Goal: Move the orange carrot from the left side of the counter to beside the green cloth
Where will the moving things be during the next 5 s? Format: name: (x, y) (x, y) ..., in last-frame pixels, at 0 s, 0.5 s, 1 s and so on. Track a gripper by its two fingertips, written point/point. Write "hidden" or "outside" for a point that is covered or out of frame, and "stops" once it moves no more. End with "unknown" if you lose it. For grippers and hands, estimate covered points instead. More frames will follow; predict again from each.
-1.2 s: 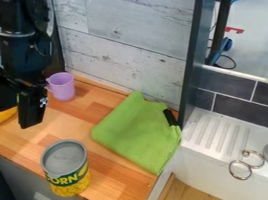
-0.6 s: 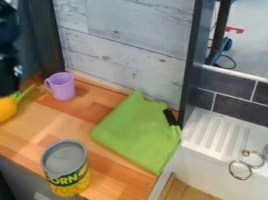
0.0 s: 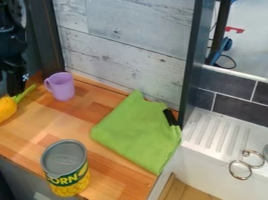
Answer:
orange plush carrot: (4, 109) (4, 108) (1, 109) (0, 110) (11, 108) (37, 103) (63, 97) (74, 109) (79, 117) (81, 116) (82, 116)
black robot gripper: (16, 94)/(0, 81) (17, 106)/(0, 93) (6, 119)/(0, 106) (2, 123)/(0, 110) (14, 118)/(11, 107) (47, 109)/(37, 99) (79, 101)/(63, 90) (88, 112)/(71, 103) (93, 122)/(74, 112) (78, 117)/(56, 105) (52, 106)/(27, 94)

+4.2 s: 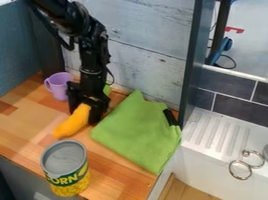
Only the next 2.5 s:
black robot gripper: (94, 123)/(74, 112) (68, 112)/(45, 101) (41, 101)/(16, 89) (25, 100)/(0, 88) stops

